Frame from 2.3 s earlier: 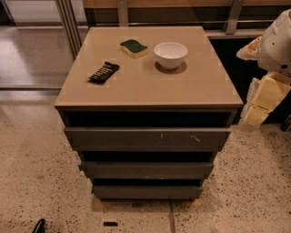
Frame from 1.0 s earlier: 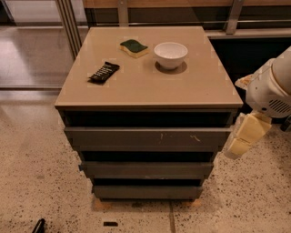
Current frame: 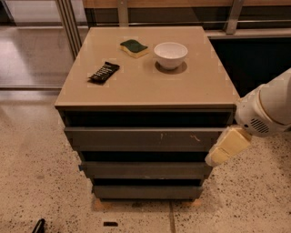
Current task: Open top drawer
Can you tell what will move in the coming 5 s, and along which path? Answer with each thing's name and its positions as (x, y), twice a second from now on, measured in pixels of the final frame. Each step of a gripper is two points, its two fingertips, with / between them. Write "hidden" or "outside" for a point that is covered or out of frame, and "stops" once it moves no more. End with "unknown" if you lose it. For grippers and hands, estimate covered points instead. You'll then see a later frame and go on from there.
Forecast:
robot gripper: (209, 162)/(235, 103) (202, 159)/(230, 114) (203, 148)/(220, 126) (208, 140)/(215, 132) (208, 137)/(211, 134) (203, 140)/(205, 137) (199, 138)/(201, 135) (198, 135)/(200, 132) (198, 136)/(201, 133) (199, 134)/(202, 131) (198, 128)/(200, 126)

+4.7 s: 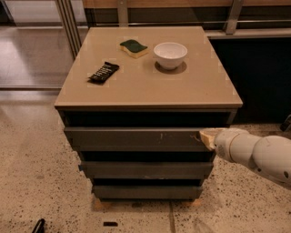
gray top drawer: (147, 134) (147, 134) (147, 134) (147, 136) (147, 137) (147, 140) (147, 141) (148, 144) (147, 149) (148, 150) (147, 152)
robot gripper: (200, 133)/(202, 130) (197, 126)/(199, 123) (194, 119)/(196, 116) (193, 123)/(195, 120) (191, 126)/(194, 123) (194, 129)/(196, 126) (195, 130)/(197, 127) (197, 135)/(199, 132) (199, 142)/(201, 139) (199, 143)/(201, 140) (197, 147)/(199, 144)

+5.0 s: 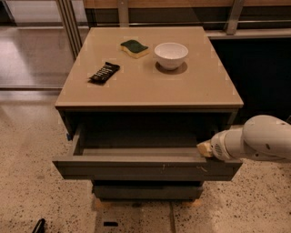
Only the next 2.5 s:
gray top drawer: (147, 152) (147, 156) (147, 159) stops
robot gripper: (197, 147)/(199, 144) (200, 153)/(202, 150) (204, 159)/(206, 156) (206, 153)/(209, 150) (216, 129)/(218, 126) (223, 121)/(226, 118)

